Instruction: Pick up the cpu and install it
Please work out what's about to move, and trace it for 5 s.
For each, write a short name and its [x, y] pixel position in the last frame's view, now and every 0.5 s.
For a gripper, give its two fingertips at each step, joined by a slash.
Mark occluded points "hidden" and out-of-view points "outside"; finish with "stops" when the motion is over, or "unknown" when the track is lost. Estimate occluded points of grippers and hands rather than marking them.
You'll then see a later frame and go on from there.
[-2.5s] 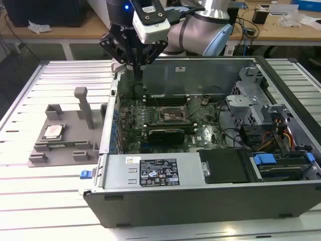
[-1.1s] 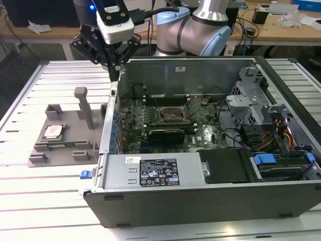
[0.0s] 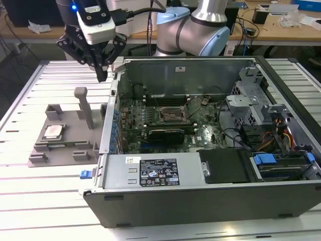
gripper: [103, 79]/[103, 79] [98, 79]/[98, 79] [92, 79]/[92, 79] [88, 79]/[88, 79] [83, 79]/[83, 79] [78, 79]/[78, 79] [73, 79]/[72, 79] [67, 79]/[66, 79] [62, 79]/[62, 79] [58, 79]/[58, 79] [52, 79]/[52, 79]

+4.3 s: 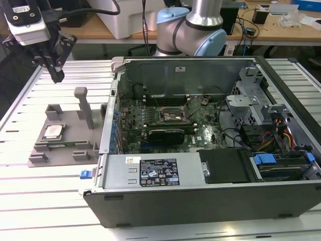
gripper: [60, 79]/[60, 79] [55, 79]/[55, 79] [50, 80]/[50, 80] [38, 80]/[38, 80] [31, 80]/[31, 80] [27, 80]/[27, 80] [23, 80]/[23, 80] [19, 80]/[19, 80] [16, 80]/[16, 80] stops

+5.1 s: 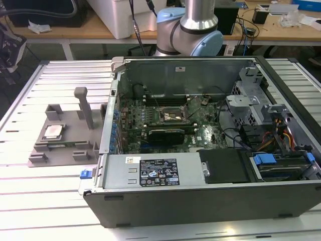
gripper: [16, 80]/[16, 80] [21, 80]/[10, 80] [27, 79]/[4, 79] [26, 80]/[2, 80] [26, 81]/[2, 81] [27, 82]/[3, 82] [28, 85]/[5, 85] [30, 88]/[6, 88] [31, 91]/[8, 91] [33, 94]/[10, 94] [34, 96]/[12, 96]

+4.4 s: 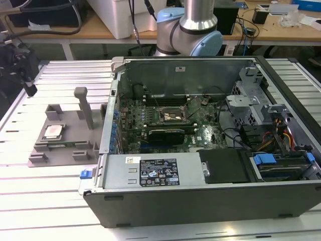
gripper: [33, 93]/[10, 93] [34, 95]/[11, 95] [35, 98]/[13, 98] [36, 100]/[14, 100] [38, 103]/[16, 102] [39, 104]/[17, 104] [40, 106]/[18, 106] [41, 109]/[20, 109] [42, 110]/[21, 110] [43, 112]/[22, 112] [43, 113]/[23, 113]

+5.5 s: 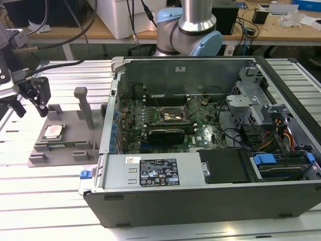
gripper: [44, 114]/[24, 114] [45, 116]/[25, 116] [46, 117]/[25, 117] [47, 120]/[27, 119] [48, 121]/[28, 121] [50, 123]/[30, 123] [53, 123]/[33, 123] [54, 121]/[35, 123] [55, 122]/[36, 124] [57, 125]/[38, 126] [59, 127]/[40, 128]

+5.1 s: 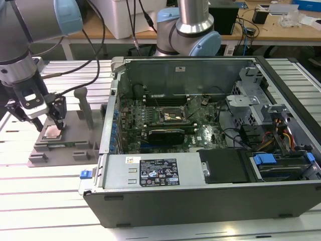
square silver CPU: [53, 131] [53, 131] [53, 131] [53, 131] [53, 131] [53, 131] [53, 131] [53, 131] [53, 131] [51, 128] [49, 124]

